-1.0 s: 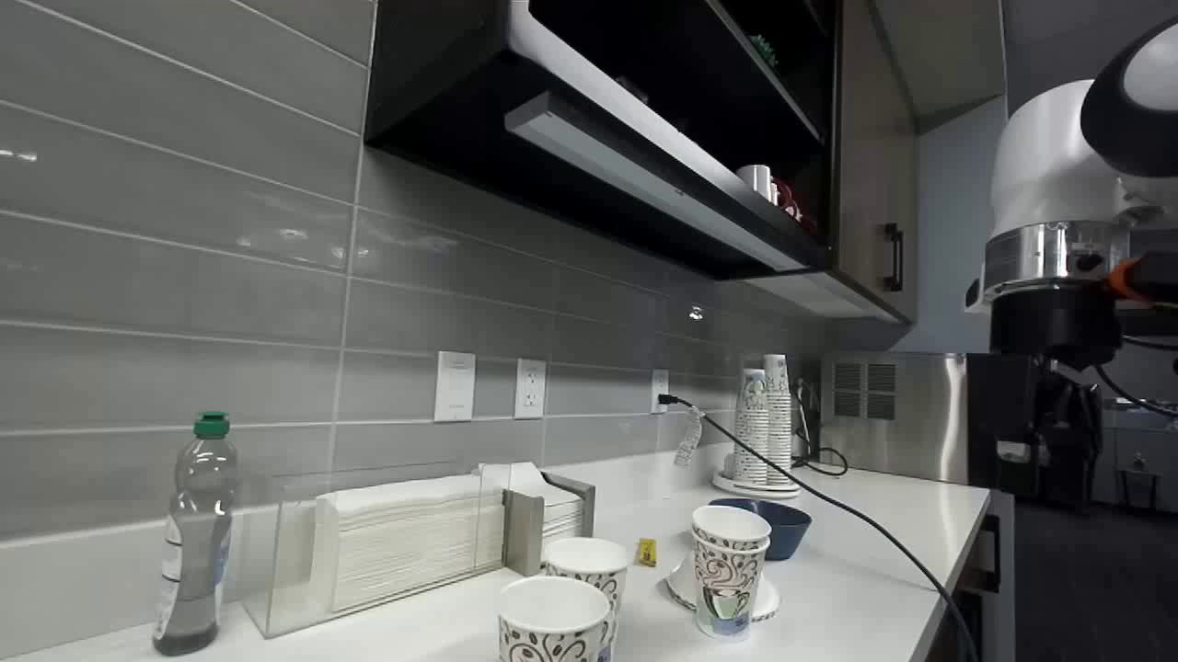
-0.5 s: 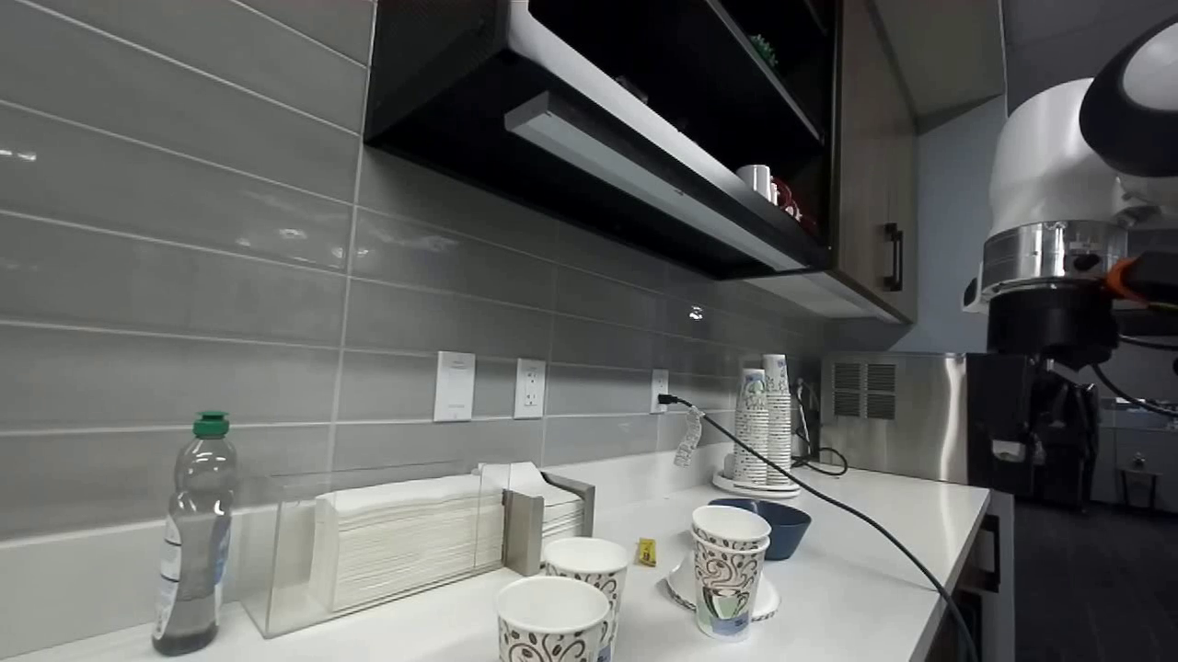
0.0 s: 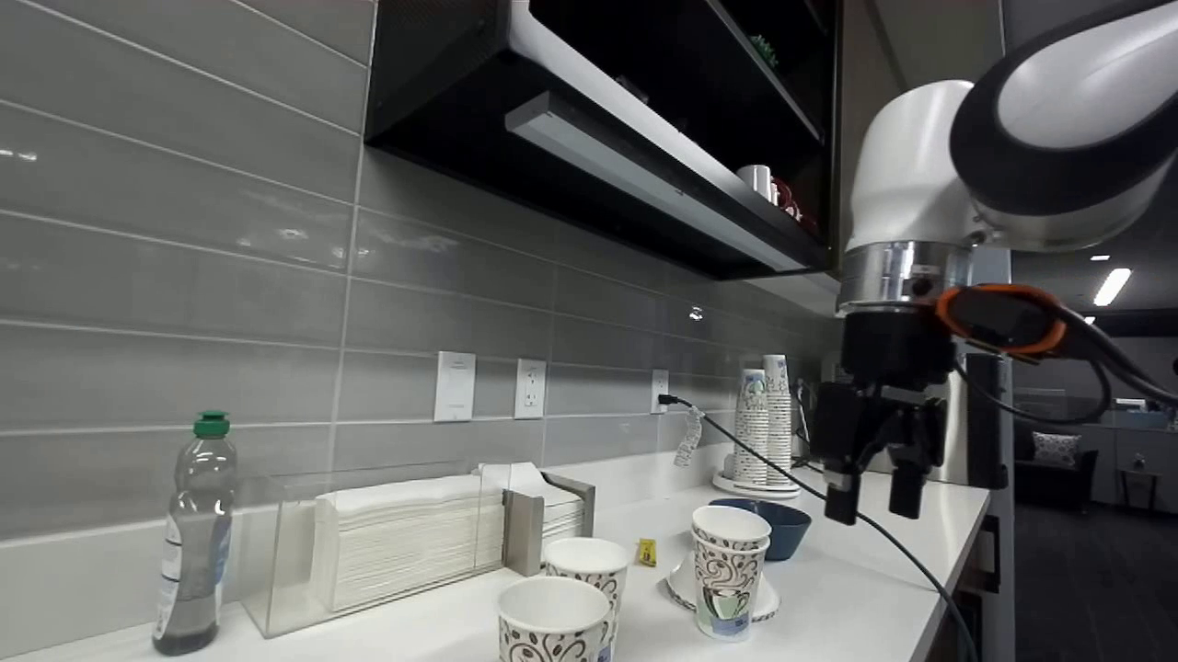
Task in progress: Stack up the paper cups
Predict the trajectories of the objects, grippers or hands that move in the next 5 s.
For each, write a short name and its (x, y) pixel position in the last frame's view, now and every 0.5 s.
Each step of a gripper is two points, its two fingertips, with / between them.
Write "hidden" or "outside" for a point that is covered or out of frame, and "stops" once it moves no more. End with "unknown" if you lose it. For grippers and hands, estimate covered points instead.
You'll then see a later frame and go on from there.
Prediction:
patterned paper cup: (554, 634) (554, 634) (554, 634) (554, 634) (554, 634) (537, 632) (526, 624) (544, 585) (574, 527) (603, 470) (600, 490)
gripper: (908, 512)/(848, 517) (783, 523)/(710, 522) (781, 550)/(681, 547) (718, 552)/(611, 541) (641, 612)/(544, 608) (598, 616)/(562, 615) (576, 612)/(572, 612) (606, 551)/(601, 550) (626, 437)/(622, 437) (647, 438)/(643, 438) (639, 458)/(636, 457)

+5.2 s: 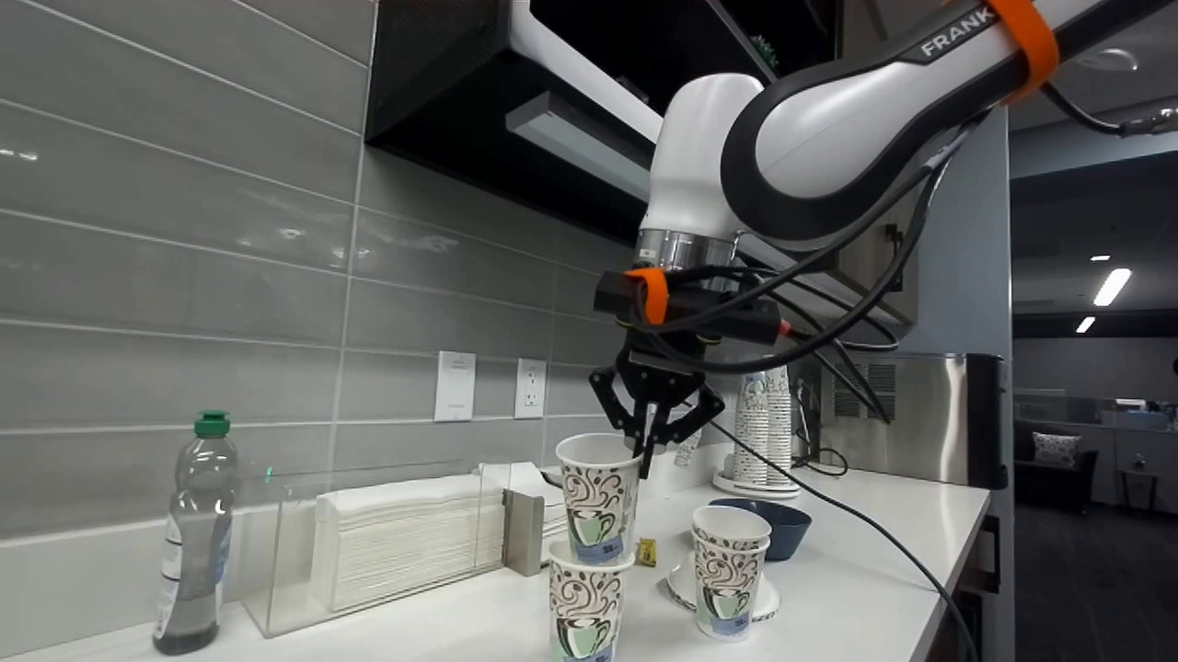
patterned paper cup: (598, 498) (587, 589) (585, 590) (586, 590) (589, 591) (594, 588) (673, 505) (751, 421) (773, 452) (745, 460) (731, 487)
patterned paper cup: (585, 603) (585, 603) (585, 603) (585, 603) (587, 604) (594, 601) (673, 519) (751, 436) (773, 465) (745, 473) (731, 500)
gripper: (639, 470)/(636, 469) (639, 495)/(615, 488) (666, 525)/(594, 507) (680, 565)/(600, 546) (650, 589)/(618, 581) (630, 578)/(625, 577) (674, 472)/(669, 470) (791, 398)/(786, 397) (810, 434)/(805, 433) (779, 446)/(775, 444) (767, 469)/(757, 465)

